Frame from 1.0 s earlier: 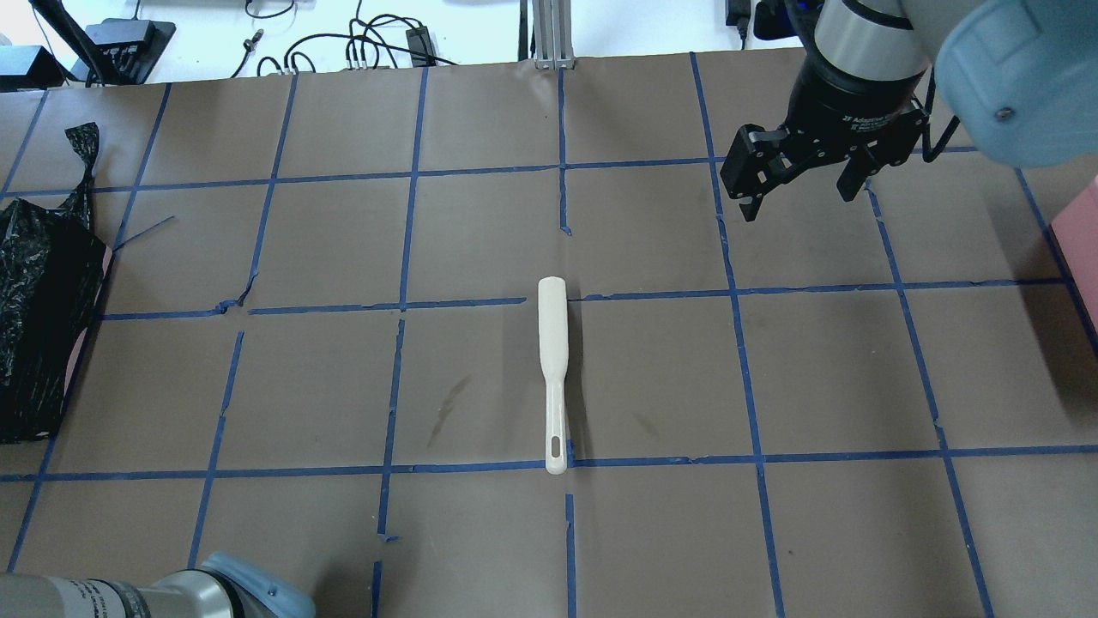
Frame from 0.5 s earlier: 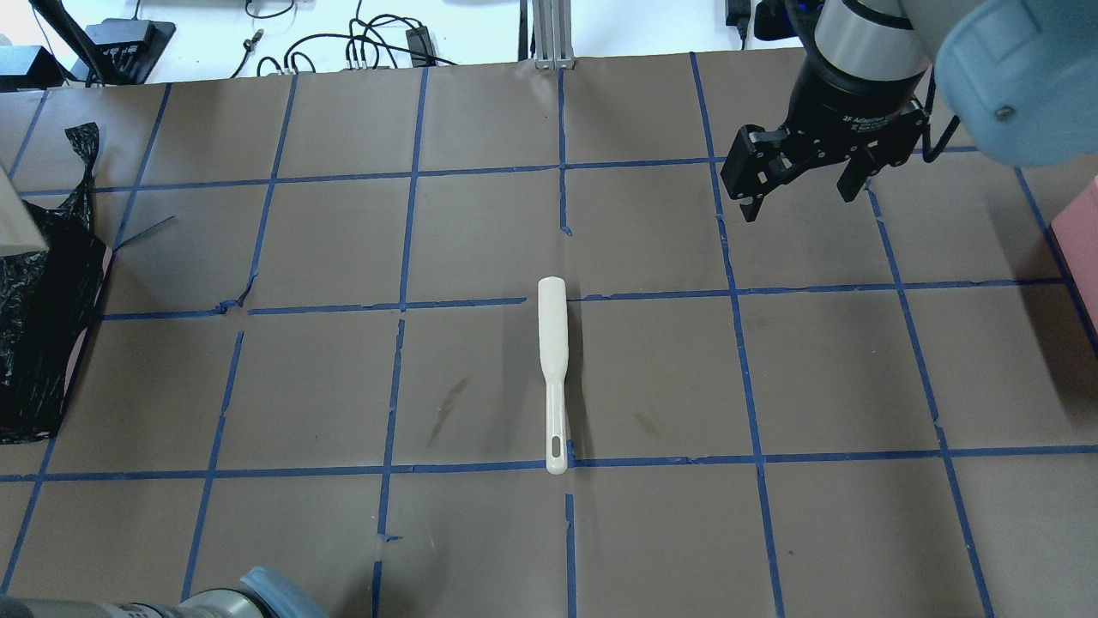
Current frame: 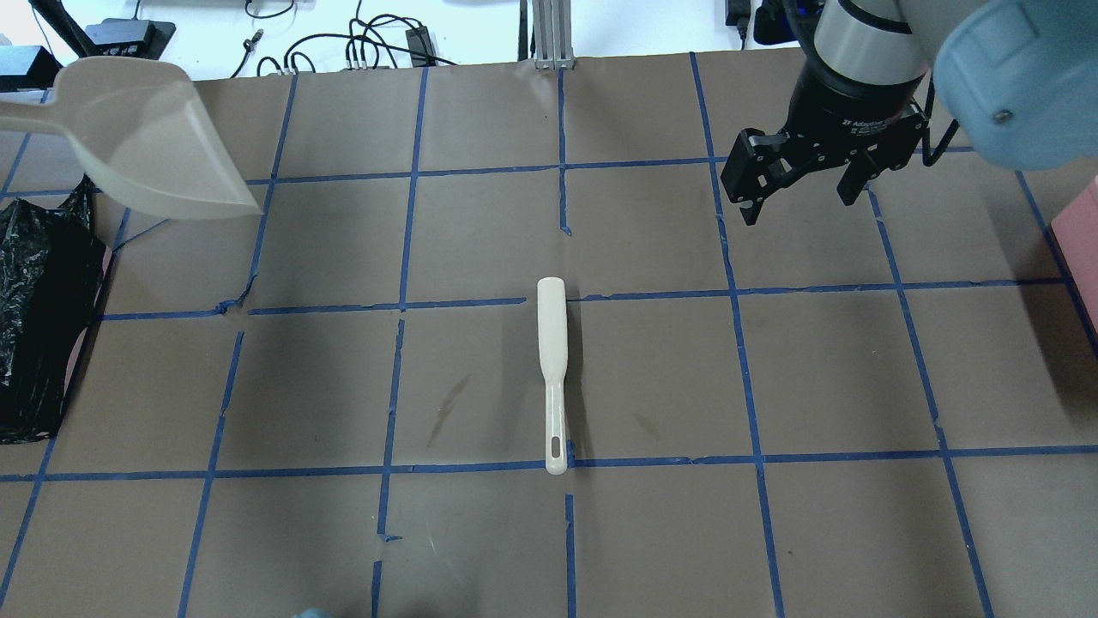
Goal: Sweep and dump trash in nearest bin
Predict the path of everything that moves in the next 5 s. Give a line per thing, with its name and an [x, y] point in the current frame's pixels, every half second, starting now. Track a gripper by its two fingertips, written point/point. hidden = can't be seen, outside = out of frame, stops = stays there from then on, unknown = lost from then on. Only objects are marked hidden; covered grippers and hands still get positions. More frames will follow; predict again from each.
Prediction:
white dustpan: [146, 137] [275, 135] [403, 134] [506, 135] [518, 142] [530, 158] [552, 171] [578, 188] [586, 199] [574, 208] [568, 211]
robot's left gripper: outside [210, 109]/[222, 126] [339, 112]/[357, 123] [430, 123]/[452, 127] [452, 138]/[474, 141] [467, 155]/[489, 159] [492, 172]/[515, 175] [529, 200]/[553, 202] [536, 227]/[559, 229] [520, 233]/[578, 239] [425, 200]/[495, 200]

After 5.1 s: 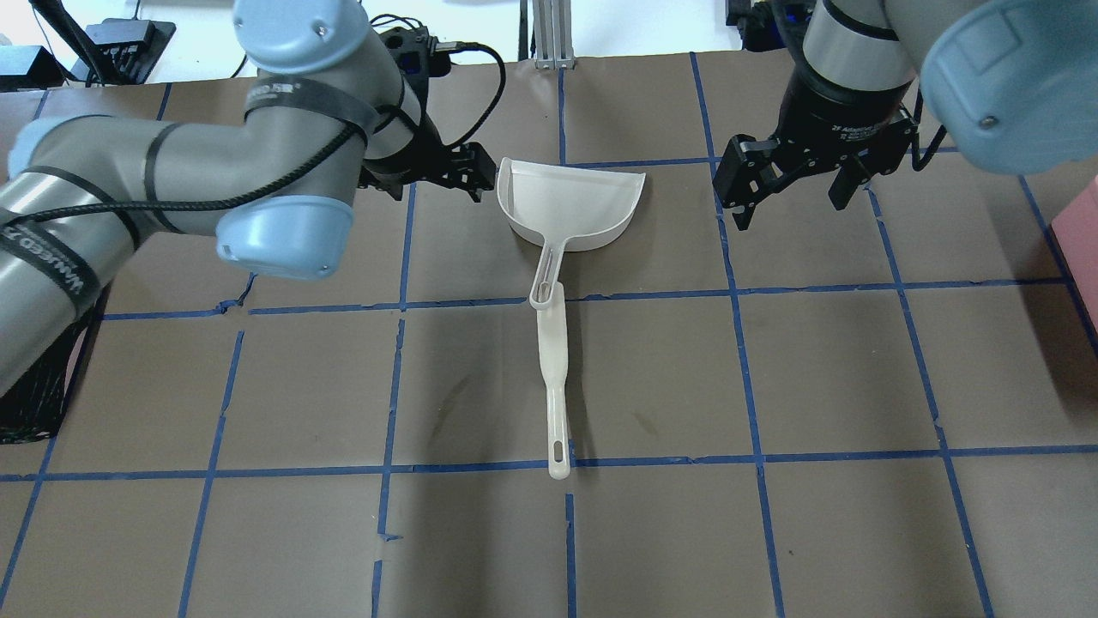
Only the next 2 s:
robot's left gripper: [410, 198]/[482, 199] [318, 207]/[395, 211] [226, 203]/[316, 205] [250, 169]/[341, 166] [264, 173]/[355, 168]

